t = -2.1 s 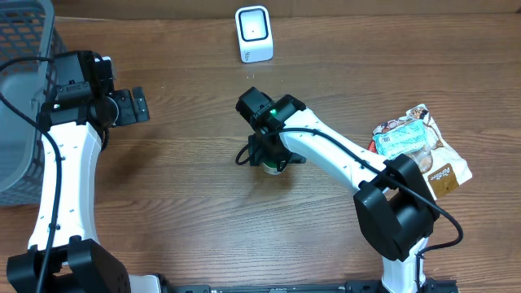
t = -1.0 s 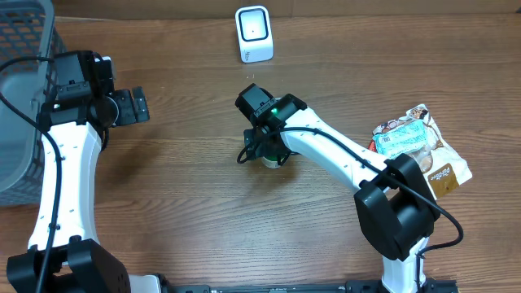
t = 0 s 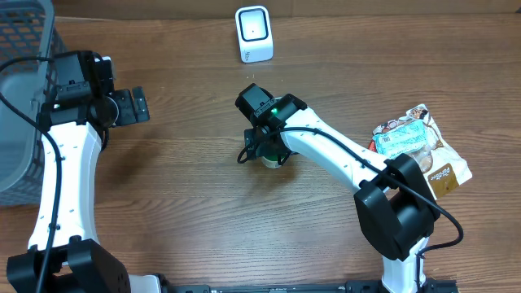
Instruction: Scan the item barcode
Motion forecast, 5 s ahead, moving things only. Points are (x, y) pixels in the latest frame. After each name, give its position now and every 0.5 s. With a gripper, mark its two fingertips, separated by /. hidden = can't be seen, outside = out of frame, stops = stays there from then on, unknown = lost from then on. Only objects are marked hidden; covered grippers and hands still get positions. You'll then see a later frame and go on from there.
white jar with green lid: (273, 155) (273, 155) (273, 155) (273, 155) (273, 155) (273, 155) (273, 155) (273, 155) (273, 155) (274, 155) (288, 145)
robot's right gripper: (259, 151)/(296, 146) (259, 151)/(296, 146) (259, 151)/(296, 146) (259, 151)/(296, 146) (247, 136)/(284, 132) (253, 137)/(284, 134) (255, 143)/(290, 139) (260, 152)/(295, 149) (260, 150)/(291, 147) (264, 152)/(289, 150) (275, 130)/(300, 134)

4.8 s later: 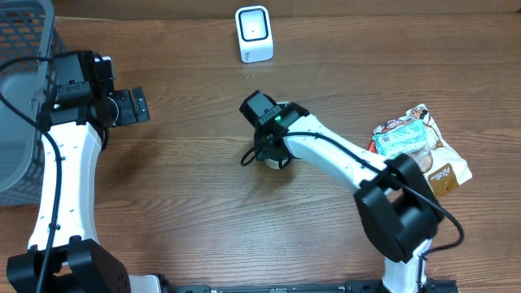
white jar with green lid: (275, 154) (308, 131) (284, 139) (282, 139) (279, 140) (277, 140) (278, 136) (294, 124) (304, 78) (302, 46) hidden
robot's right gripper: (267, 151)/(291, 149) (297, 120)/(318, 135) (273, 129)/(289, 152) (266, 129)/(280, 155) (266, 129)/(280, 155) (264, 129)/(278, 156) (262, 123)/(275, 150) (297, 118)/(313, 140) (294, 82)/(316, 93) (291, 5)/(317, 10) outside

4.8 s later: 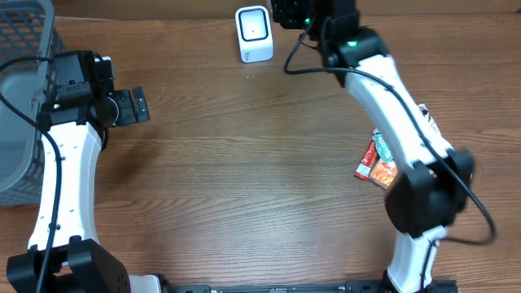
white jar with green lid: hidden (267, 8) (255, 14) (254, 19) (255, 20) hidden (331, 119) (343, 155) (343, 164) (344, 170) (344, 170)
robot's right gripper: outside (258, 5)/(279, 4) (243, 15)/(264, 13) (246, 20)/(266, 19) (246, 20)/(266, 19) outside (321, 114)/(348, 114) (331, 152)/(356, 152) (329, 164)/(367, 165) (329, 162)/(367, 163) (322, 144)/(360, 147)

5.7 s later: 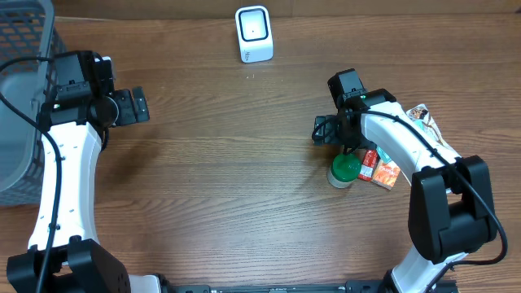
robot's right gripper: (321, 139)/(358, 142) (327, 117)/(366, 121) (365, 103)/(413, 108) (423, 170)/(475, 168) (440, 230)/(488, 220) (425, 184)/(470, 170) (404, 182)/(449, 161) (356, 166)/(396, 158) (359, 168)/(398, 163) (353, 172)/(395, 161) (353, 172)/(395, 161)

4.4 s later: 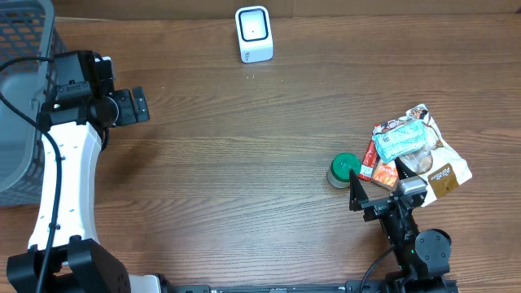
robot's left gripper: (101, 113)/(143, 105) (101, 113)/(143, 105) (101, 113)/(143, 105) (101, 113)/(143, 105) (68, 100)/(121, 90) (55, 131)/(117, 121) (101, 181)/(151, 173) (89, 162)/(143, 154) (97, 164)/(149, 157) (124, 174)/(168, 170) (123, 174)/(169, 171)

